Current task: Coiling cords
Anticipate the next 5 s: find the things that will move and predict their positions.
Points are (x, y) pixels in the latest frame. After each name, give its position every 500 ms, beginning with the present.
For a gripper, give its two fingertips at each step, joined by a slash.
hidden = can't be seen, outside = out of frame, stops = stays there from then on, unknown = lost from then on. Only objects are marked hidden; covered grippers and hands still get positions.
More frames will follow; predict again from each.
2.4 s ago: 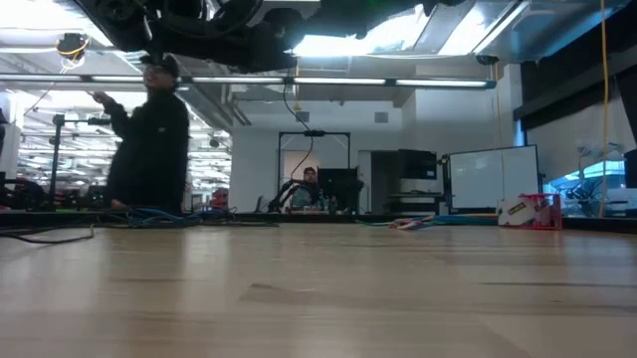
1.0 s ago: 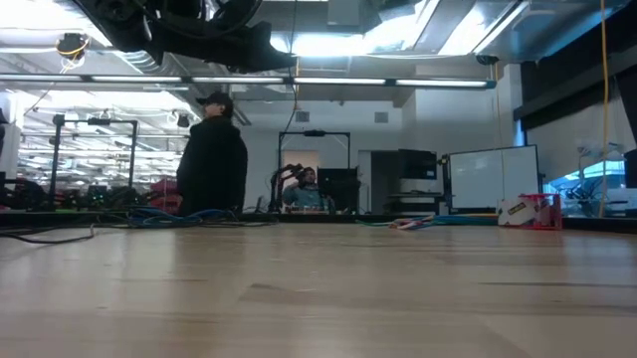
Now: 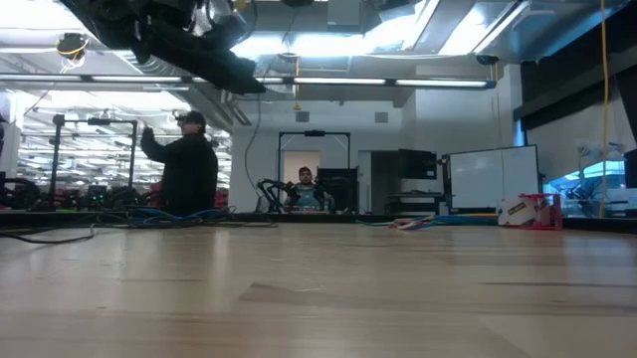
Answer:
black wire spool: (298, 1) (293, 39) (275, 86) (266, 96) (260, 95) (255, 93) (254, 90) (254, 99) (253, 104) (250, 97) (242, 114)
thin black cord: (243, 194) (232, 195) (231, 193) (231, 192) (229, 192) (228, 193) (222, 195) (226, 194) stops
robot's left gripper: (262, 96)/(262, 96) (230, 55)/(230, 55) (231, 53)/(231, 53) (254, 60)/(255, 60) (262, 78)/(262, 78) (212, 64)/(212, 64) (210, 92)/(210, 92) (202, 85)/(202, 85) (242, 56)/(242, 56) (278, 91)/(278, 91) (271, 111)/(271, 111)
robot's right gripper: outside (312, 41)/(312, 41) (297, 96)/(297, 96) (282, 103)/(283, 103) (279, 104)/(279, 104) (273, 102)/(273, 102) (267, 91)/(268, 91) (263, 92)/(263, 92) (271, 110)/(271, 109) (267, 102)/(267, 102) (270, 85)/(270, 85)

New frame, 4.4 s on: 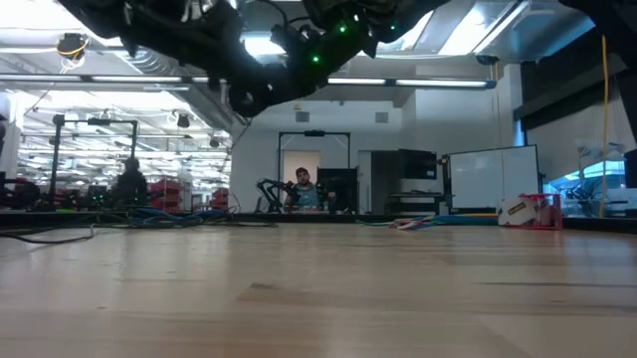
black wire spool: (249, 96) (255, 99) (190, 174) (150, 210) (141, 215) (141, 215) (141, 215) (141, 215) (141, 215) (150, 216) (173, 218)
thin black cord: (223, 195) (227, 195) (234, 192) (232, 189) (229, 187) (225, 194) (220, 205) (215, 214) (215, 214) (217, 214) (222, 215)
robot's left gripper: (275, 78)/(275, 78) (274, 109)/(274, 109) (271, 106)/(271, 106) (266, 115)/(267, 115) (264, 115)/(267, 115) (264, 115)/(267, 115) (259, 120)/(264, 119) (192, 129)/(196, 124) (136, 175)/(144, 176) (155, 214)/(161, 215) (203, 203)/(205, 200)
robot's right gripper: (268, 102)/(268, 102) (270, 90)/(271, 90) (280, 81)/(281, 81) (295, 108)/(299, 107) (311, 126)/(315, 126) (308, 127)/(313, 127) (290, 113)/(296, 114) (269, 116)/(272, 122) (291, 169)/(285, 172) (352, 224)/(343, 227) (349, 166)/(340, 173)

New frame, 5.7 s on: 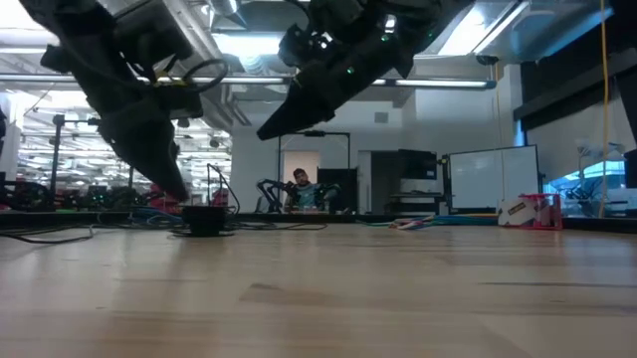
black wire spool: (204, 221) (215, 221) (216, 221) (224, 221) (234, 215) (244, 209) (253, 204) stops
robot's left gripper: (186, 199)/(182, 199) (204, 198)/(201, 201) (213, 191)/(212, 192) (212, 192)/(213, 192) (212, 192)/(213, 191) (212, 191)/(214, 190) (205, 170)/(205, 162) (208, 197)/(208, 199) (227, 161)/(226, 164) (252, 151)/(252, 150) (260, 174)/(260, 175)
robot's right gripper: (260, 135)/(262, 137) (253, 143)/(248, 143) (239, 212)/(233, 195) (232, 215)/(226, 194) (238, 208)/(237, 204) (241, 185)/(241, 185) (267, 187)/(267, 186) (265, 183)/(265, 183) stops

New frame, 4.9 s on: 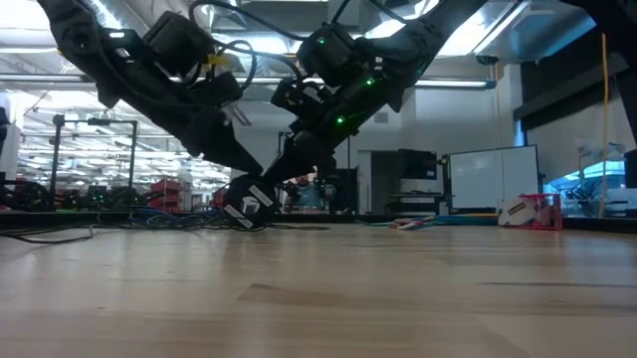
black wire spool: (250, 202) (250, 200) (251, 198) (252, 189) (255, 105) (252, 62) (253, 60) (254, 58) (253, 63) (251, 69) (245, 84)
thin black cord: (224, 222) (224, 221) (224, 221) (224, 220) (221, 201) (213, 189) (213, 188) (213, 187) (222, 192) (228, 197) (217, 197)
robot's left gripper: (259, 171)/(260, 173) (259, 183)/(260, 185) (261, 182)/(261, 182) (258, 168)/(258, 168) (256, 88)/(256, 88) (248, 45)/(248, 45) (250, 42)/(250, 42) (250, 40)/(250, 40) (250, 40)/(250, 40) (248, 54)/(248, 54) (241, 73)/(241, 73)
robot's right gripper: (264, 182)/(264, 182) (265, 183)/(265, 183) (263, 183)/(264, 182) (292, 151)/(293, 148) (320, 170)/(323, 168) (287, 134)/(293, 135) (280, 121)/(286, 123) (263, 121)/(273, 125) (234, 134)/(247, 140) (265, 140)/(266, 140) (298, 109)/(298, 109)

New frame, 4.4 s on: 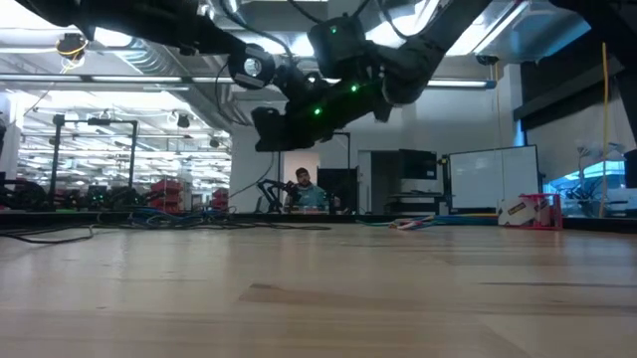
black wire spool: (252, 67) (246, 81) (246, 91) (259, 89) (248, 92) (238, 74) (249, 85) (237, 60) (224, 32) stops
thin black cord: (230, 197) (219, 197) (209, 196) (205, 194) (214, 194) (225, 183) (214, 190) (216, 186) (222, 182) stops
robot's left gripper: (249, 48)/(249, 48) (242, 71)/(242, 71) (245, 75)/(245, 75) (256, 73)/(256, 73) (248, 70)/(248, 70) (237, 53)/(237, 53) (248, 66)/(248, 66) (236, 40)/(236, 40) (215, 22)/(215, 21) (218, 4)/(218, 4) (216, 13)/(216, 13)
robot's right gripper: (258, 147)/(260, 147) (297, 117)/(297, 117) (267, 59)/(268, 59) (240, 58)/(240, 58) (281, 73)/(281, 73) (290, 87)/(291, 87) (256, 48)/(256, 48) (282, 75)/(282, 75) (283, 88)/(283, 88) (272, 95)/(272, 95) (292, 91)/(293, 91)

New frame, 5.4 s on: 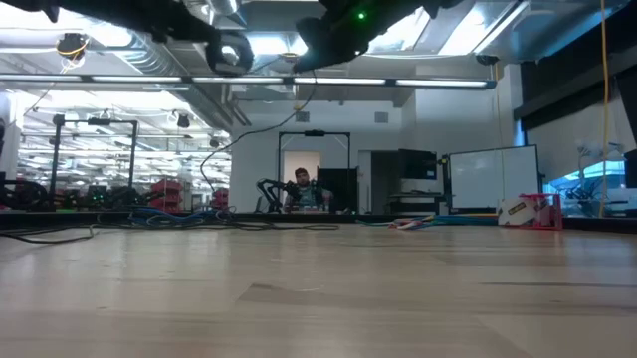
black wire spool: (229, 55) (255, 82) (270, 85) (276, 74) (274, 118) (330, 181) (376, 215) (381, 218) (381, 218) (380, 216) (357, 197)
thin black cord: (223, 179) (214, 190) (211, 194) (211, 198) (232, 208) (255, 220) (267, 226) stops
robot's left gripper: (223, 38)/(224, 38) (248, 65)/(248, 65) (267, 72)/(267, 72) (272, 56)/(272, 56) (266, 47)/(266, 46) (256, 38)/(256, 37) (253, 62)/(254, 60) (255, 103)/(259, 102) (268, 126)/(271, 129) stops
robot's right gripper: (296, 72)/(296, 72) (276, 37)/(276, 37) (254, 33)/(254, 34) (243, 77)/(243, 77) (262, 120)/(263, 120) (267, 131)/(275, 129) (301, 120)/(310, 117) (398, 182)/(399, 174) (412, 216)/(409, 203) (390, 216)/(385, 200) (379, 199)/(379, 197)

